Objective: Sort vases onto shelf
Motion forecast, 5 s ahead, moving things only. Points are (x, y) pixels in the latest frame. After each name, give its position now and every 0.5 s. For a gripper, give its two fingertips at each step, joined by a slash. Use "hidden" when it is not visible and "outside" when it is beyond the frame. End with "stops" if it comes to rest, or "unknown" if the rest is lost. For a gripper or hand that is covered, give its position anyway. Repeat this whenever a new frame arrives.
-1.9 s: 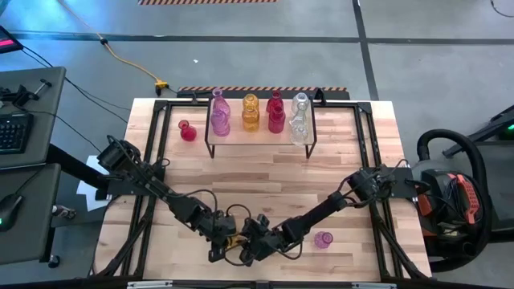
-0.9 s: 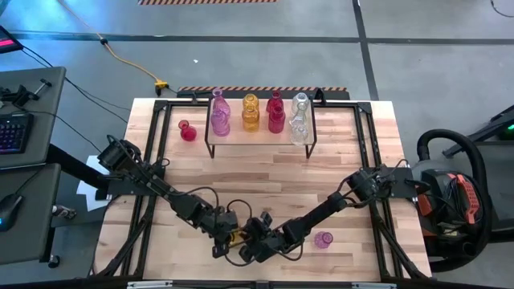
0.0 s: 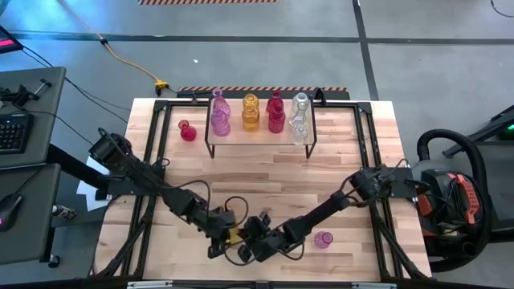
amber glass vase: (237, 234) (236, 221) (243, 214) (251, 201) (259, 188) (269, 200) (269, 214) (266, 219) (264, 222) stops
robot's left gripper: (230, 242)/(230, 245) (223, 240)/(223, 242) (216, 235)/(216, 237) (211, 231)/(211, 234) (211, 229)/(211, 231) (214, 225)/(214, 227) (212, 228)/(212, 230) (210, 229)/(210, 232) (208, 231)/(208, 234) (206, 234)/(205, 236) (202, 237)/(201, 240)
robot's right gripper: (235, 230)/(235, 230) (245, 230)/(245, 230) (254, 222)/(254, 222) (264, 208)/(264, 208) (266, 190)/(266, 190) (282, 204)/(282, 204) (277, 218)/(277, 218) (274, 221)/(274, 221) (271, 222)/(271, 222) stops

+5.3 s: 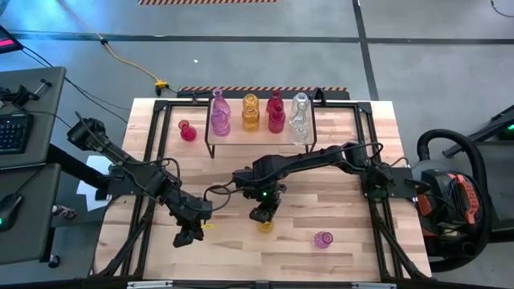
robot's left gripper: (202, 237)/(201, 240) (202, 237)/(201, 240) (202, 237)/(201, 240) (206, 228)/(205, 230) (205, 195)/(204, 198) (211, 184)/(210, 187) (217, 180)/(217, 182) (217, 179)/(217, 181) (217, 179)/(217, 181) (230, 173)/(230, 175) (237, 181)/(237, 184)
robot's right gripper: (269, 222)/(270, 219) (267, 224)/(269, 221) (265, 215)/(267, 212) (268, 187)/(269, 184) (308, 139)/(309, 134) (339, 152)/(341, 148) (336, 175)/(337, 171) (333, 181)/(333, 177) stops

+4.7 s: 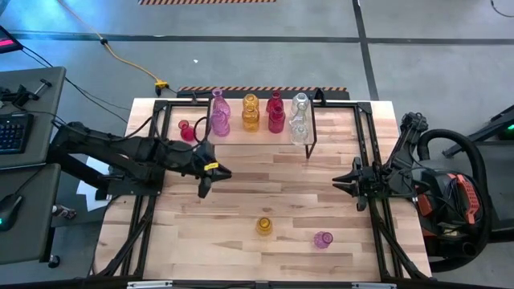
robot's left gripper: (231, 173)/(232, 176) (238, 183)/(238, 186) (246, 200)/(246, 203) (247, 212)/(247, 216) (249, 214)/(248, 222) (255, 215)/(253, 230) (264, 218)/(261, 234) (266, 217)/(264, 233) (267, 216)/(264, 232) (266, 219)/(264, 229) (265, 221)/(264, 229)

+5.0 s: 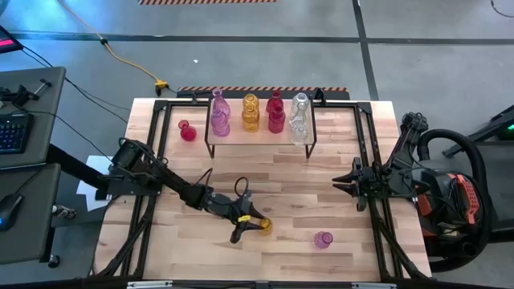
amber glass vase: (265, 227) (268, 227) (269, 227) (269, 227) (269, 228) (269, 229) (267, 230) (263, 230) (260, 225) (261, 203) (258, 170)
robot's left gripper: (265, 221)/(264, 229) (264, 223)/(263, 229) (265, 219)/(263, 231) (272, 218)/(269, 234) (274, 220)/(271, 235) (274, 222)/(272, 235) (274, 225)/(272, 235) (273, 228)/(271, 236) (267, 220)/(266, 228) (267, 196)/(267, 205) (261, 153)/(265, 160)

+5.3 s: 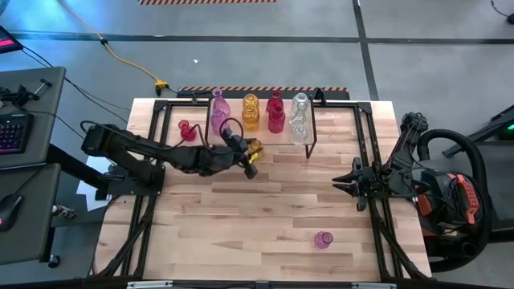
amber glass vase: (255, 150) (253, 145) (251, 139) (251, 136) stops
robot's left gripper: (257, 139)/(262, 146) (254, 134)/(259, 140) (251, 128)/(256, 134) (251, 124)/(256, 130) (251, 122)/(256, 129) (250, 120)/(256, 127) (249, 120)/(257, 129) (248, 119)/(258, 130) (248, 119)/(258, 129) stops

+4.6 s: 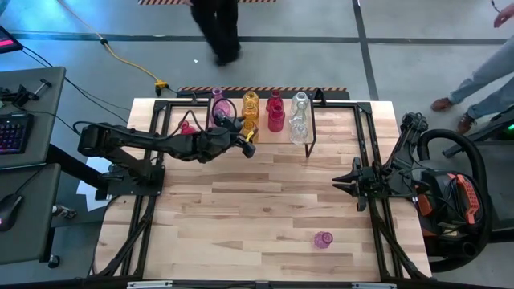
robot's left gripper: (246, 117)/(258, 128) (245, 115)/(257, 126) (248, 109)/(260, 121) (257, 124)/(265, 141) (273, 172)/(272, 192) (272, 179)/(271, 200) (273, 163)/(275, 181) (272, 160)/(275, 176) stops
robot's right gripper: (333, 184)/(332, 181) (333, 184)/(332, 181) (333, 184)/(332, 181) (333, 184)/(332, 181) (333, 184)/(332, 181) (333, 184)/(332, 181) (333, 184)/(332, 180) (340, 176)/(339, 172) (345, 168)/(344, 165) (350, 177)/(344, 170) (348, 190)/(343, 180)

